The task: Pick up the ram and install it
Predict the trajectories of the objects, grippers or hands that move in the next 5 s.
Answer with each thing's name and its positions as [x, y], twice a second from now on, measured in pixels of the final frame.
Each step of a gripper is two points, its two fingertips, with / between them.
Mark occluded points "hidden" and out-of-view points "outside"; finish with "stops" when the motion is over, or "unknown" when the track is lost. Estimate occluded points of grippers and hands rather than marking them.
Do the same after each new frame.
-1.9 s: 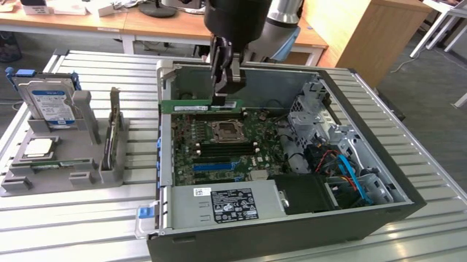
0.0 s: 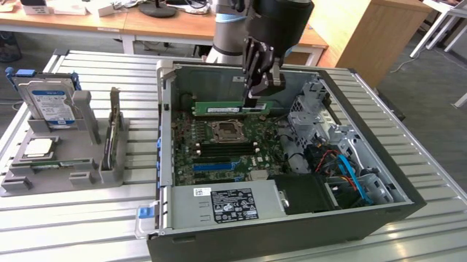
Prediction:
green RAM stick: [232, 108] [235, 108] [237, 108] [240, 108] [242, 108] [241, 105] [240, 102] [239, 99] [237, 96] stops
black robot gripper: [250, 107]/[249, 104] [252, 107]/[251, 104] [255, 107]/[254, 104] [257, 106]/[256, 103] [259, 106]/[258, 103] [257, 103]/[257, 100] [256, 100]/[255, 97] [254, 98]/[254, 95] [253, 95]/[252, 92] stops

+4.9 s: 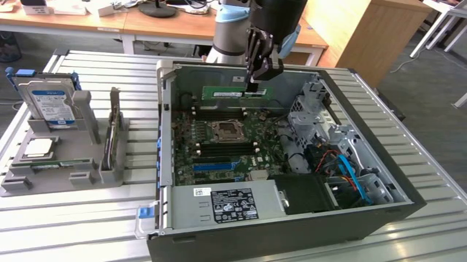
green RAM stick: [236, 92] [235, 94] [235, 96] [235, 98] [235, 100] [234, 103] [234, 104] [234, 106] [235, 106] stops
black robot gripper: [251, 92]/[250, 89] [251, 93]/[250, 90] [251, 95]/[250, 92] [250, 96]/[250, 93] [250, 98]/[249, 95] [249, 101]/[248, 98] [248, 103]/[248, 100] [248, 104]/[248, 101] [249, 105]/[248, 102] stops

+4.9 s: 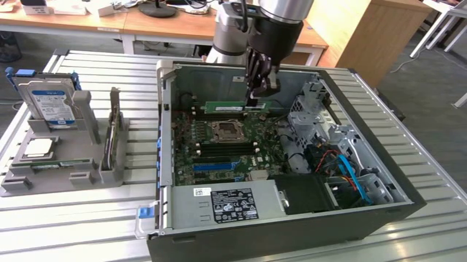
green RAM stick: [237, 107] [238, 107] [238, 108] [238, 108] [238, 108] [238, 108] [237, 110] [237, 112] [236, 114] stops
black robot gripper: [252, 106]/[251, 103] [252, 106]/[251, 103] [252, 106]/[252, 103] [252, 107]/[252, 104] [252, 107]/[252, 104] [252, 108]/[252, 105] [252, 109]/[251, 106] [251, 111]/[251, 108] [251, 113]/[250, 110] [250, 115]/[249, 112] [250, 117]/[249, 114]

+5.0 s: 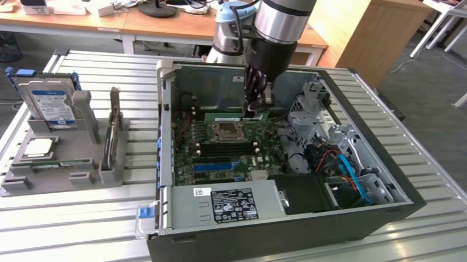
green RAM stick: [236, 118] [235, 120] [235, 121] [234, 123] [233, 125] [233, 126] [233, 128] [233, 129] [232, 131] stops
black robot gripper: [250, 117]/[249, 114] [249, 119]/[248, 116] [248, 121]/[247, 118] [247, 122]/[247, 119] [247, 124]/[246, 121] [246, 126]/[245, 123] [246, 127]/[245, 124] [245, 129]/[245, 126] [245, 130]/[244, 127] stops

